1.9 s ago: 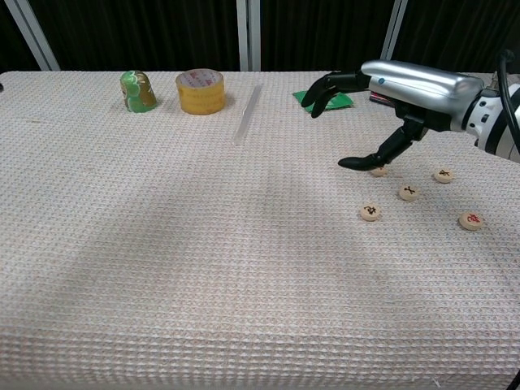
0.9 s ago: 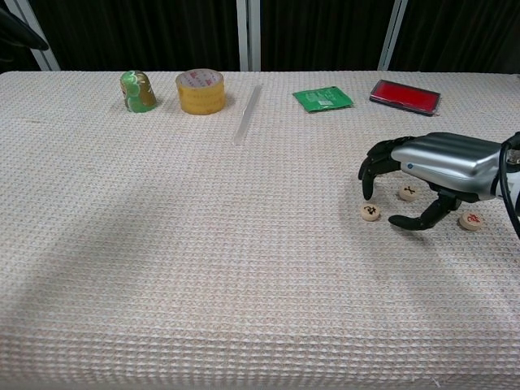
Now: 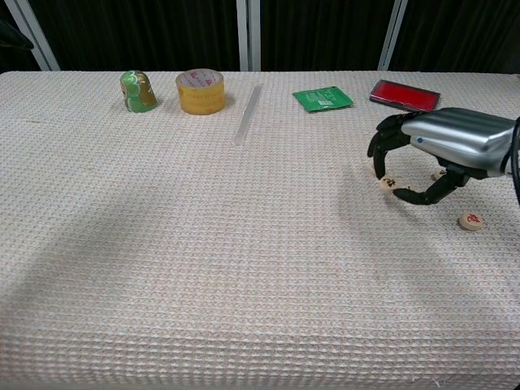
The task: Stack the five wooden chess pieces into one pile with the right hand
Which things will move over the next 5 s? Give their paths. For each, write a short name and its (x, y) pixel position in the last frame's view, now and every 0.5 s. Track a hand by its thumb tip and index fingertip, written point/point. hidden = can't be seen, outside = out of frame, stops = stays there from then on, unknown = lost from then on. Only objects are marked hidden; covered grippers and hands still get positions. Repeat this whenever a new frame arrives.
wooden chess piece with black character: (391, 184) (415, 188) (412, 188) stops
wooden chess piece with red character: (379, 168) (379, 168) (379, 168) (379, 168) (379, 168) (379, 168) (378, 168) (379, 162) (409, 170) (419, 182) (412, 182)
right robot hand: (395, 192)/(380, 177) (421, 195)/(407, 182) (417, 195)/(404, 182) (420, 188)/(403, 175) (415, 165)/(395, 148) (387, 162)/(366, 146) (385, 172)/(369, 159) (383, 168)/(373, 155) (414, 177)/(402, 162) (425, 189)/(412, 174) (417, 188)/(403, 174)
left robot hand: (0, 142)/(32, 46) (0, 148)/(41, 51) (0, 151)/(43, 55) (0, 152)/(46, 55) (0, 151)/(45, 54) (0, 156)/(38, 59) (0, 163)/(39, 66) (0, 164)/(38, 67) (0, 165)/(48, 65) (0, 168)/(51, 66) (0, 170)/(50, 69)

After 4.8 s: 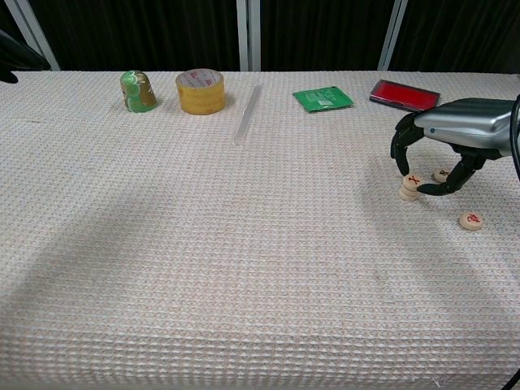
wooden chess piece with black character: (444, 175) (444, 175) (444, 175) (444, 175) (446, 175) (442, 162) (419, 169) (419, 177) (415, 176) (411, 176) (408, 176)
right robot hand: (418, 188)/(405, 174) (416, 188)/(401, 175) (453, 158)/(430, 140) (448, 181)/(430, 163) (446, 183)/(434, 170) (442, 170)/(431, 157) (420, 178)/(407, 165) (421, 186)/(407, 174) (416, 185)/(403, 173) (415, 184)/(399, 171) (433, 184)/(413, 169)
left robot hand: (0, 168)/(48, 67) (0, 174)/(52, 73) (0, 170)/(49, 69) (0, 170)/(45, 69) (0, 172)/(46, 71) (0, 170)/(45, 69) (0, 174)/(44, 73) (0, 178)/(46, 77) stops

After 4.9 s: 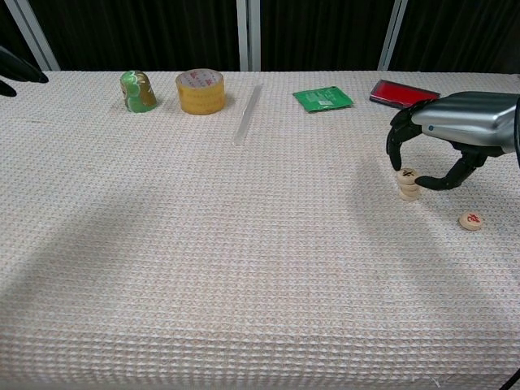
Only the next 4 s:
wooden chess piece with red character: (471, 221) (471, 221) (471, 221) (471, 213) (464, 182) (421, 156) (416, 165) (412, 169) (410, 169)
right robot hand: (416, 180)/(397, 169) (503, 201)/(478, 167) (476, 227)/(455, 202) (473, 224)/(456, 203) (466, 192)/(452, 176) (423, 166)/(409, 152) (418, 174)/(405, 160) (416, 177)/(400, 163) (417, 174)/(397, 159)
left robot hand: (0, 181)/(46, 80) (0, 176)/(47, 76) (0, 177)/(46, 76) (0, 181)/(41, 80) (0, 179)/(38, 78) (0, 185)/(36, 85) (0, 187)/(39, 87) stops

